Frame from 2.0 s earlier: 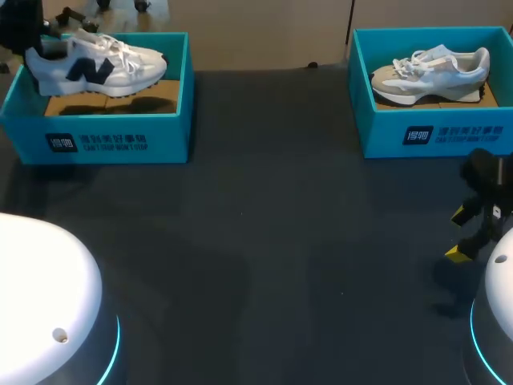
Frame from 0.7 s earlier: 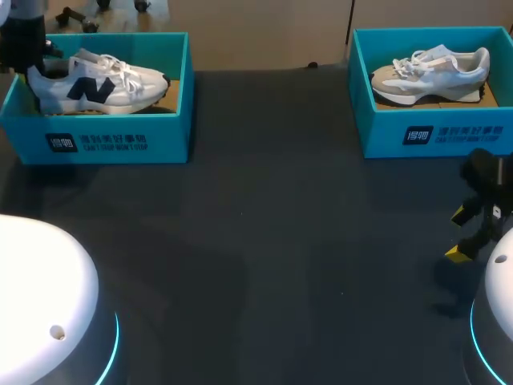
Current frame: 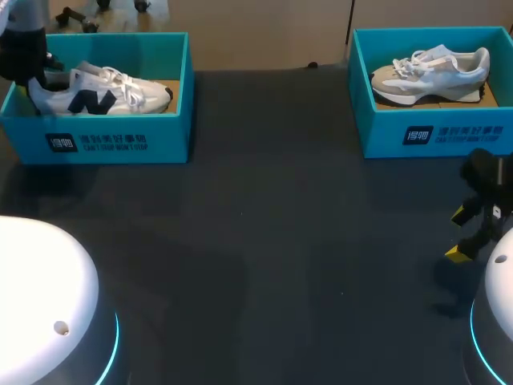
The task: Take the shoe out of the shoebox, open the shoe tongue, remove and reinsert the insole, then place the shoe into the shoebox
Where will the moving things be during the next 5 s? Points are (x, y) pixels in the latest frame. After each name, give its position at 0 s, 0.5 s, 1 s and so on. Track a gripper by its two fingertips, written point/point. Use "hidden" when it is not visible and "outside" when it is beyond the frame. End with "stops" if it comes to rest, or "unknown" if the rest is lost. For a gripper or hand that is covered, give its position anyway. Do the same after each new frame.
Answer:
white sneaker with navy logo: (101, 95) (103, 104) (105, 111) (105, 115) (105, 118) stops
robot's left gripper: (37, 96)/(31, 95) (39, 106)/(33, 105) (43, 114)/(37, 113) (44, 119)/(38, 117) (45, 122)/(39, 121) (53, 124)/(34, 120) (63, 112)/(29, 107) (57, 93)/(20, 89) (47, 80)/(7, 77) (37, 78)/outside (37, 80)/outside
robot's right gripper: (450, 257)/(455, 226) (450, 257)/(455, 226) (450, 257)/(455, 226) (450, 257)/(455, 226) (450, 257)/(455, 226) (450, 257)/(455, 226) (450, 257)/(455, 226) (450, 257)/(455, 226) (450, 257)/(455, 226) (450, 257)/(455, 226) (452, 240)/(465, 213)

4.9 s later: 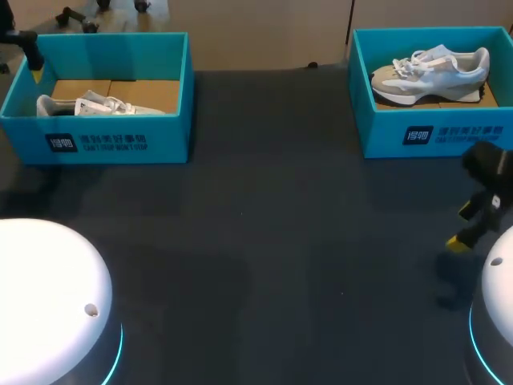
robot's right gripper: (452, 250)/(461, 221) (453, 201)/(478, 182) (459, 164)/(490, 150) (461, 152)/(492, 137) (480, 129)/outside (484, 112)/outside (479, 107)/outside (480, 73)/outside (477, 64)/outside (472, 57)/(511, 49) (472, 49)/(509, 43)

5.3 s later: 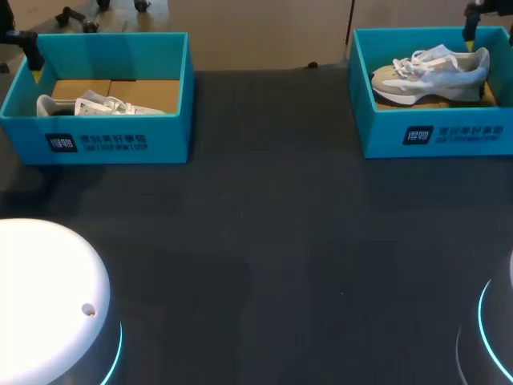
white and beige sneaker: (432, 76) (432, 76) (432, 76) (432, 76) (432, 76) (432, 76) (432, 76) (432, 75) (431, 73) (431, 71) (433, 56)
robot's right gripper: (470, 51)/(507, 46) (467, 53)/(503, 48) (467, 54)/(496, 50) (469, 59)/(494, 55) (473, 62)/(490, 59) (471, 67)/(493, 64) (470, 72)/(494, 69) (472, 76)/(491, 74) (475, 78)/(487, 77) (479, 78)/(484, 77) (483, 63)/(489, 63)

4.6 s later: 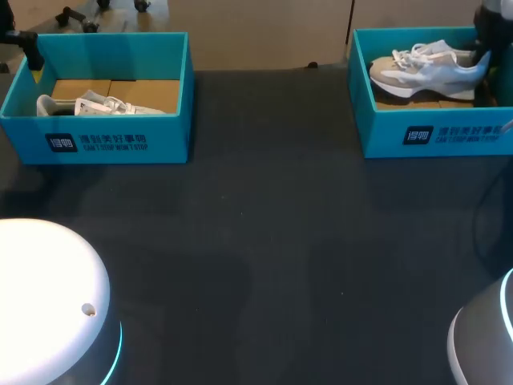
white and beige sneaker: (431, 71) (433, 53) (445, 27) (450, 6) (439, 16) (427, 25) (416, 35) (404, 53) (380, 82) (356, 110) (344, 133)
robot's right gripper: (479, 77)/(484, 76) (484, 59)/(490, 59) (500, 35)/(506, 35) (508, 14)/outside (501, 17)/(507, 17) (477, 38)/(484, 38) (478, 51)/(485, 52) (476, 62)/(484, 63) (446, 103)/(454, 103) (426, 124)/(433, 124) (419, 136)/(426, 136)

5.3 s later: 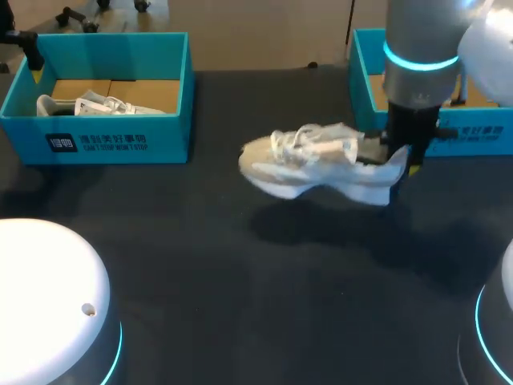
white and beige sneaker: (324, 164) (303, 193) (297, 204) (269, 232) (258, 247) (251, 257) stops
robot's right gripper: (399, 170)/(407, 170) (378, 203)/(385, 203) (372, 210)/(379, 210) (345, 237)/(352, 237) (334, 252)/(341, 253) (325, 263)/(332, 263) (326, 263)/(333, 263) (318, 261)/(340, 262) (310, 261)/(348, 262) (295, 246)/(340, 247) (313, 236)/(359, 233)

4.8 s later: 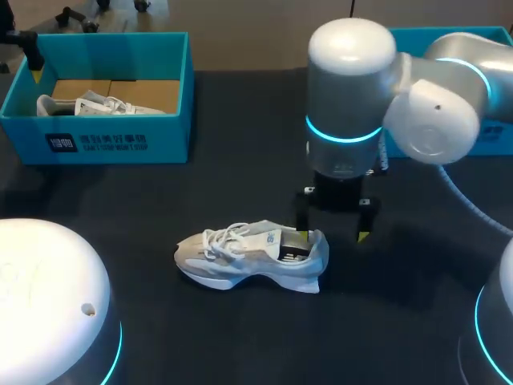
robot's right gripper: (308, 237)/(354, 238) (319, 233)/(361, 222) (331, 232)/(361, 213) (345, 225)/(365, 208) (359, 234)/(377, 208) (366, 245)/(381, 214) (373, 264)/(382, 228) (374, 271)/(382, 234) (382, 272)/(384, 236) (369, 275)/(371, 239) (360, 278)/(362, 242)

